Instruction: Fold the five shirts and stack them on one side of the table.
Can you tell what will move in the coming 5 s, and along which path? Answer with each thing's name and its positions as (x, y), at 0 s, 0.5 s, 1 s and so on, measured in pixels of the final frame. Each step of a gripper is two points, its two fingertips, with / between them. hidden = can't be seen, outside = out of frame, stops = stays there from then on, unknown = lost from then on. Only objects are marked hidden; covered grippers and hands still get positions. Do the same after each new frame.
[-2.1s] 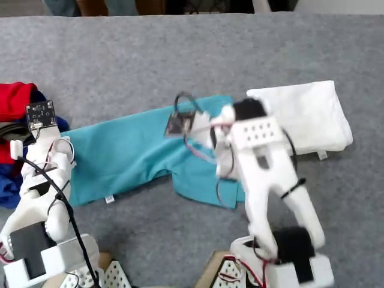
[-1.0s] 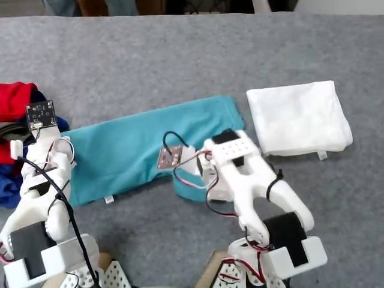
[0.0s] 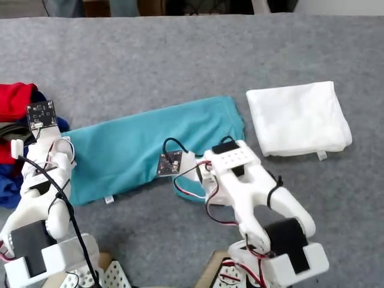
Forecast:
teal shirt: (154, 152) (154, 152) (154, 152) (154, 152) (154, 152) (154, 151) (153, 150) (150, 147) stops
left gripper: (62, 163)/(58, 163) (62, 163)/(58, 163) (62, 163)/(58, 163) (62, 163)/(58, 163) (62, 163)/(58, 163) (62, 163)/(58, 163) (62, 163)/(58, 163) (62, 163)/(58, 163) (62, 163)/(58, 163) (62, 163)/(58, 163) (73, 168)/(68, 169)
right gripper: (220, 200)/(229, 187) (216, 197)/(227, 184) (216, 193)/(226, 180) (215, 199)/(224, 188) (214, 199)/(220, 193) (212, 190)/(217, 186) (208, 175)/(212, 171) (200, 144)/(205, 140) (191, 117)/(196, 113) (208, 99)/(221, 90) (212, 142)/(223, 135)

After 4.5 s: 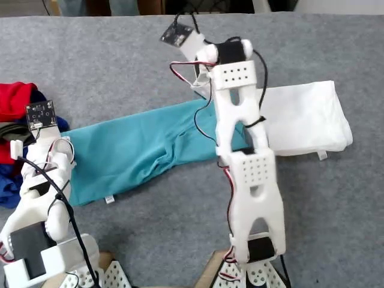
left gripper: (62, 163)/(58, 163) (73, 168)/(68, 169) (77, 172)/(72, 174) (70, 175)/(65, 176) (70, 165)/(65, 167) (75, 162)/(70, 163) (74, 163)/(69, 164) (66, 161)/(61, 162) (63, 151)/(57, 152) (68, 135)/(62, 136) (60, 135)/(55, 137)
right gripper: (208, 99)/(221, 90) (212, 142)/(223, 135) (214, 168)/(223, 161) (211, 167)/(220, 161) (209, 171)/(218, 164) (208, 169)/(217, 162) (211, 166)/(219, 160) (218, 155)/(226, 150) (213, 138)/(222, 133) (204, 130)/(212, 125) (215, 121)/(223, 117)

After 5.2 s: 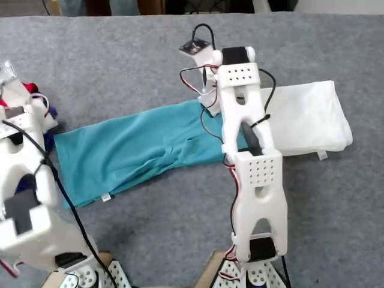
teal shirt: (146, 145) (146, 145) (146, 145) (146, 145) (146, 145) (146, 145) (147, 145) (149, 145) (151, 144) (166, 140) (183, 135)
left gripper: (53, 133)/(48, 136) (57, 135)/(51, 137) (60, 137)/(54, 139) (68, 161)/(63, 163) (75, 173)/(71, 174) (77, 173)/(73, 175) (80, 175)/(62, 183) (80, 173)/(67, 180) (83, 170)/(77, 173) (122, 153)/(118, 154) (170, 133)/(166, 134)
right gripper: (209, 115)/(218, 110) (215, 112)/(223, 107) (220, 109)/(229, 104) (227, 134)/(236, 129) (225, 147)/(233, 142) (220, 150)/(228, 144) (219, 150)/(227, 145) (219, 150)/(227, 145) (219, 148)/(227, 143) (258, 134)/(267, 130) (307, 116)/(318, 114)

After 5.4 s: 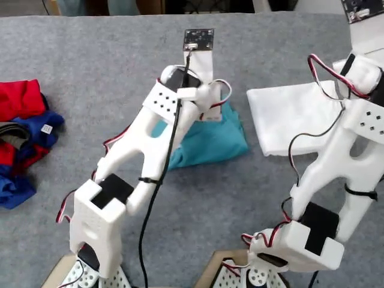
left gripper: (209, 118)/(204, 117) (226, 120)/(220, 121) (152, 91)/(138, 91) (97, 119)/(88, 122) (98, 119)/(88, 122) (98, 119)/(89, 122) (122, 117)/(114, 119) (162, 129)/(155, 129) (169, 144)/(161, 142) (166, 156)/(159, 153) (163, 155)/(156, 153)
right gripper: (347, 102)/(359, 102) (347, 102)/(359, 102) (273, 108)/(285, 106) (185, 115)/(194, 111) (208, 130)/(215, 126) (241, 150)/(248, 147) (250, 146)/(258, 143) (246, 152)/(254, 150) (242, 131)/(250, 130) (238, 107)/(246, 105) (238, 100)/(246, 98)

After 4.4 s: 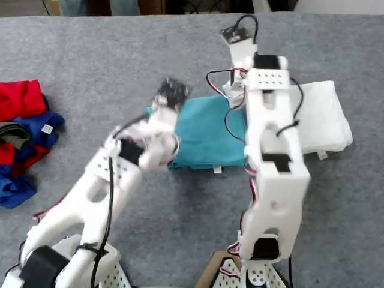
left gripper: (166, 156)/(159, 154) (164, 155)/(157, 153) (163, 150)/(156, 148) (165, 128)/(157, 128) (155, 124)/(149, 125) (143, 116)/(136, 118) (131, 109)/(124, 111) stops
right gripper: (238, 109)/(246, 107) (238, 102)/(246, 100) (238, 99)/(246, 98) (236, 123)/(245, 121) (236, 158)/(248, 156) (227, 151)/(251, 150) (218, 144)/(254, 143) (217, 148)/(257, 149) (219, 152)/(257, 155) (219, 150)/(251, 151) (219, 146)/(238, 147)

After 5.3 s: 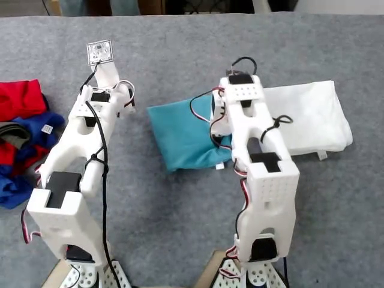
teal shirt: (200, 131) (210, 116) (268, 113) (302, 115) (309, 127) stops
olive green garment: (12, 134) (12, 134) (12, 134) (12, 134) (12, 134) (12, 134) (12, 134) (10, 129) (22, 133) (65, 144) (117, 169)
left gripper: (132, 110)/(125, 113) (132, 110)/(125, 113) (132, 110)/(125, 113) (132, 112)/(125, 115) (129, 111)/(120, 113) (114, 100)/(101, 104) outside outside (14, 122)/(10, 124) (149, 180)/(144, 183) (185, 199)/(167, 208)
right gripper: (218, 145)/(229, 144) (230, 116)/(240, 115) (290, 117)/(300, 118) (326, 119)/(335, 121) (332, 120)/(345, 123) (314, 115)/(332, 119) (288, 106)/(306, 109) (284, 105)/(302, 108) (284, 106)/(302, 109) (284, 102)/(302, 105) (250, 102)/(268, 102)

